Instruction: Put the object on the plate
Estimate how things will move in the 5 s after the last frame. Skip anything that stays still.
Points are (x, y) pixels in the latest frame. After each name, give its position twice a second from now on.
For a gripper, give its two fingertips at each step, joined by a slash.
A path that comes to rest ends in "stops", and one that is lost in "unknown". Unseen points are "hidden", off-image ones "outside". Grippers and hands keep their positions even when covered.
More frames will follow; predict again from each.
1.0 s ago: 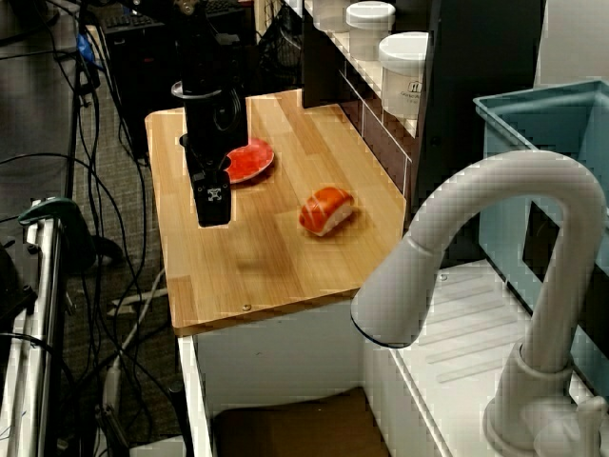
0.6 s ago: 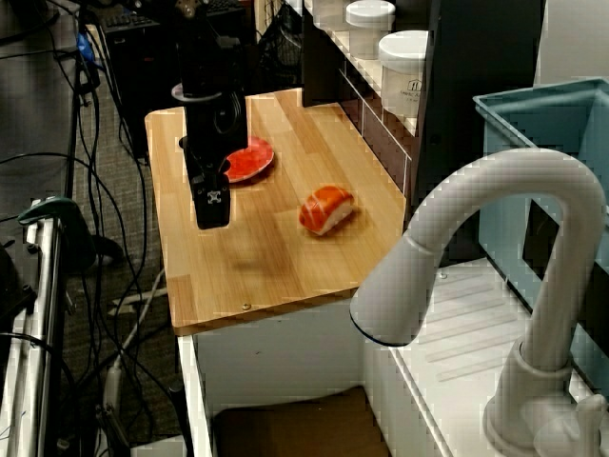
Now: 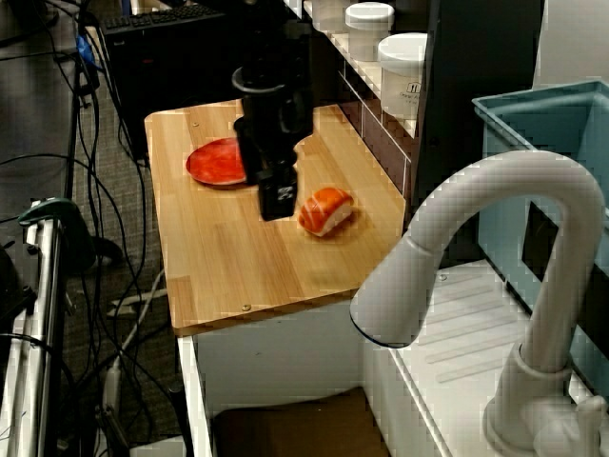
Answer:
orange salmon sushi toy: (327, 210) (327, 210) (327, 210) (327, 210) (329, 212) (330, 213) (330, 213) (330, 212) (326, 209) (317, 191) (304, 165)
black robot gripper: (279, 218)/(255, 185) (303, 225)/(276, 192) (317, 221)/(287, 193) (332, 218)/(299, 194) (340, 226)/(306, 201) (336, 229)/(303, 203) (335, 228)/(303, 201) (340, 218)/(307, 193) (343, 230)/(308, 203) (330, 211)/(304, 188) (315, 183)/(290, 159)

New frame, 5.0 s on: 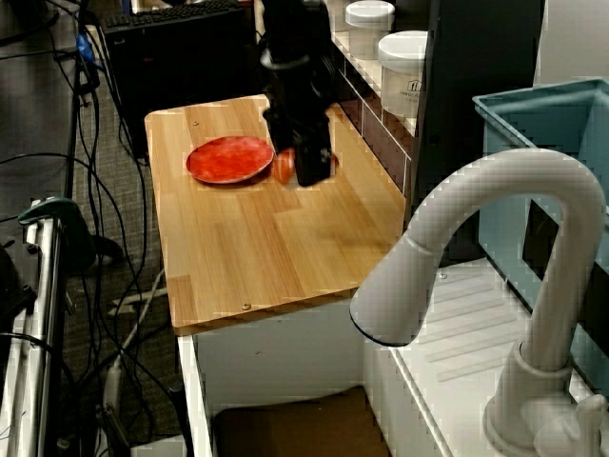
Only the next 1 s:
orange salmon sushi toy: (304, 165) (272, 131) (228, 122)
black robot gripper: (315, 183)/(290, 159) (280, 149)/(259, 126) (236, 139)/(219, 116)

